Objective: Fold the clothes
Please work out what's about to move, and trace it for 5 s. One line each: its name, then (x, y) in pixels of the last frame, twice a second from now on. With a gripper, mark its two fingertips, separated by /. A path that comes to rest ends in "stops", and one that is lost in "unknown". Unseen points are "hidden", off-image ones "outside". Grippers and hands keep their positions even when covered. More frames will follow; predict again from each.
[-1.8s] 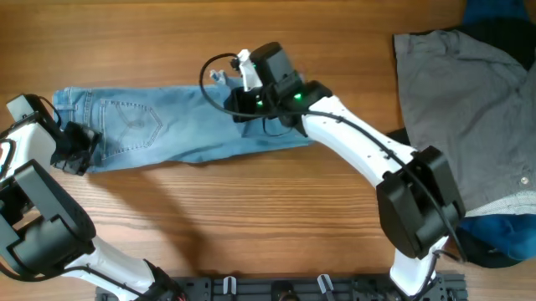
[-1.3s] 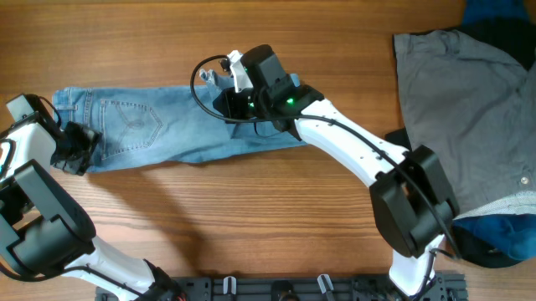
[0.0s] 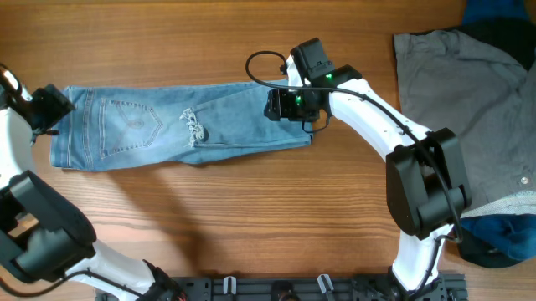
blue jeans: (175, 124) (177, 124) (180, 124) (207, 117) (240, 109) (255, 105) (258, 104) (261, 103) (266, 106) (271, 109) (276, 112)
robot's left gripper: (37, 126)/(66, 103) (61, 141)/(84, 126) (77, 130)/(78, 130) (48, 120)/(49, 120) (170, 73)/(171, 73) (222, 74)/(223, 73) (225, 58)/(225, 58) (260, 66)/(261, 66) (269, 70)/(272, 69) (276, 73)/(282, 71) (296, 70)/(333, 60)
robot's right gripper: (265, 114)/(287, 115) (266, 115)/(289, 115) (268, 116)/(292, 116) (320, 109)/(345, 114) (356, 112)/(381, 119) (346, 112)/(355, 114) (326, 120)/(333, 120) (316, 124)/(323, 124) (311, 125)/(324, 126) (347, 84)/(366, 86) (347, 87)/(367, 90)

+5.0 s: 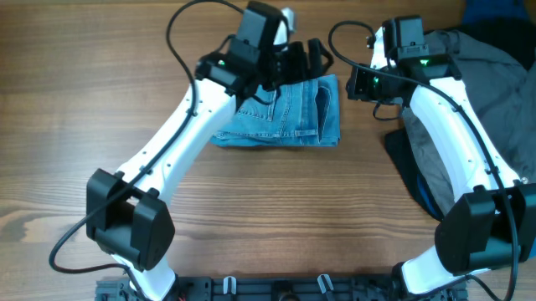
blue jeans: (276, 112) (270, 110) (276, 120) (282, 123) (288, 126) (270, 123) (157, 94) (127, 96) (127, 96) (109, 94) (63, 90)
robot's left gripper: (296, 70)/(333, 60) (212, 62)/(244, 43) (214, 112)/(238, 101) (204, 130)/(233, 117) (234, 89)/(265, 89) (269, 122)/(270, 122) (131, 102)/(132, 102) (58, 103)/(97, 86) (183, 73)/(217, 67) (169, 101)/(203, 93) (109, 105)/(139, 87)
robot's right gripper: (347, 87)/(367, 90) (305, 115)/(321, 116) (330, 126)/(330, 126) (350, 82)/(372, 84) (362, 70)/(389, 73) (361, 72)/(389, 75) (361, 73)/(389, 76) (361, 77)/(389, 79) (361, 79)/(390, 81) (361, 83)/(390, 85) (361, 84)/(390, 86)

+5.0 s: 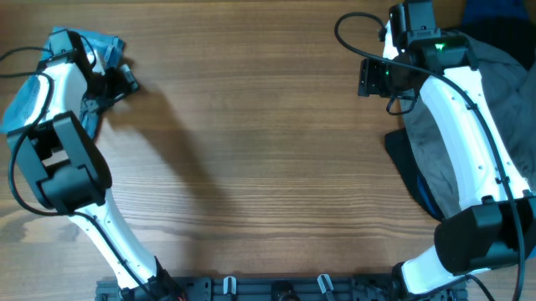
robot's left gripper: (109, 105)/(139, 87) (106, 72)/(141, 60) (88, 63)/(123, 49) (183, 89)/(216, 85) (184, 119)/(224, 114) (141, 124)/(191, 116) (131, 170)/(179, 164) stops
robot's right gripper: (361, 84)/(390, 86) (361, 89)/(389, 92) (359, 89)/(390, 93) (337, 86)/(377, 94) (369, 112)/(407, 127) (376, 114)/(416, 125) (391, 147)/(433, 159) (384, 147)/(423, 161) (397, 141)/(444, 143) (381, 152)/(429, 143) (373, 157)/(416, 151)

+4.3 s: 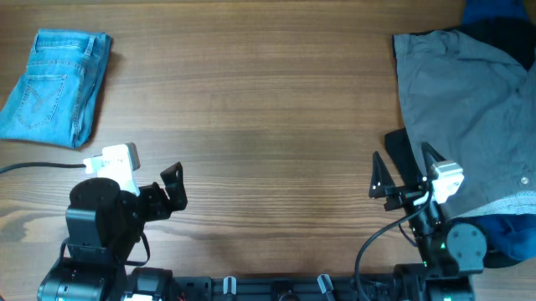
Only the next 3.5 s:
robot's left gripper: (131, 172)/(179, 166) (131, 172)/(179, 166) (131, 172)/(179, 166) (131, 173)/(179, 166) (136, 158)/(178, 156) stops

